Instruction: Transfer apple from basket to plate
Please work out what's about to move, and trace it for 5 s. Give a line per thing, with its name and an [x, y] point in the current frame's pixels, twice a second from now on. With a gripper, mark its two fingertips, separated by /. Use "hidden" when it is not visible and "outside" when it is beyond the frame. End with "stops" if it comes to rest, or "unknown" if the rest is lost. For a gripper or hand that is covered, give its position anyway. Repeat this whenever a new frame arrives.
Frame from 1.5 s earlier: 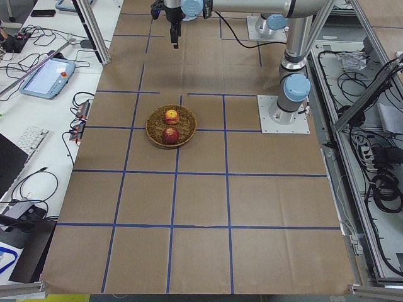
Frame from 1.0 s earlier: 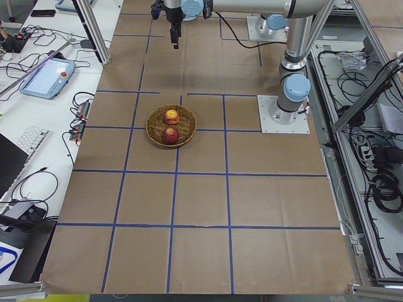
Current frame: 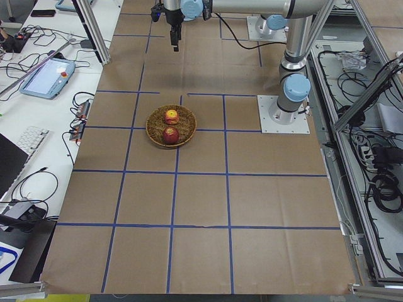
red-yellow apple: [171, 117] [171, 117] [171, 117] [171, 117] [171, 117] [171, 117] [170, 116] [173, 99] [178, 74] [182, 60] [182, 59]
robot's left gripper: [177, 51]/[179, 41] [174, 62]/[176, 51] [170, 101]/[170, 88] [168, 115]/[168, 102] [170, 122]/[169, 109] [174, 125]/[173, 112] [173, 123]/[173, 115] [164, 105]/[164, 98] [176, 70]/[178, 64] [183, 65]/[185, 59] [183, 63]/[185, 58]

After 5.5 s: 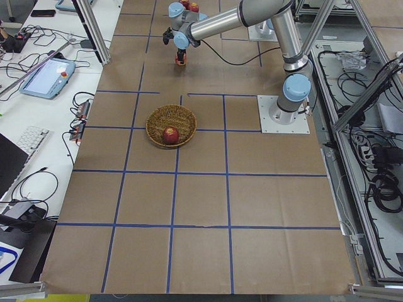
red-yellow apple: [181, 59] [181, 59] [181, 59] [181, 59] [181, 59] [181, 59] [181, 59] [181, 59] [181, 59] [181, 59] [179, 48]
robot's left gripper: [183, 63]/[185, 55] [176, 54]/[178, 43] [166, 43]/[167, 31] [176, 37]/[179, 24] [186, 40]/[189, 27] [187, 41]/[189, 29] [186, 42]/[189, 29] [183, 44]/[186, 31] [183, 46]/[185, 34] stops
robot's right gripper: outside outside outside outside [191, 1]/outside [184, 25]/[185, 16] [180, 45]/[182, 35] [179, 58]/[181, 49] [182, 65]/[183, 55] [183, 64]/[183, 55] [180, 58]/[181, 52]

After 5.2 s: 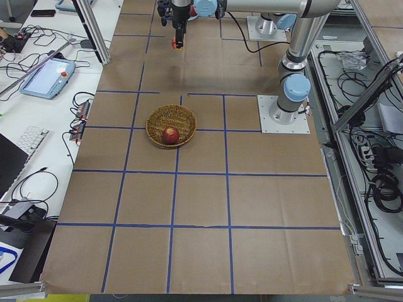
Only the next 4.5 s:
robot's right gripper: [179, 48]/[180, 42] [178, 14]/[178, 9] outside outside outside [189, 2]/outside [187, 1]/outside outside outside outside

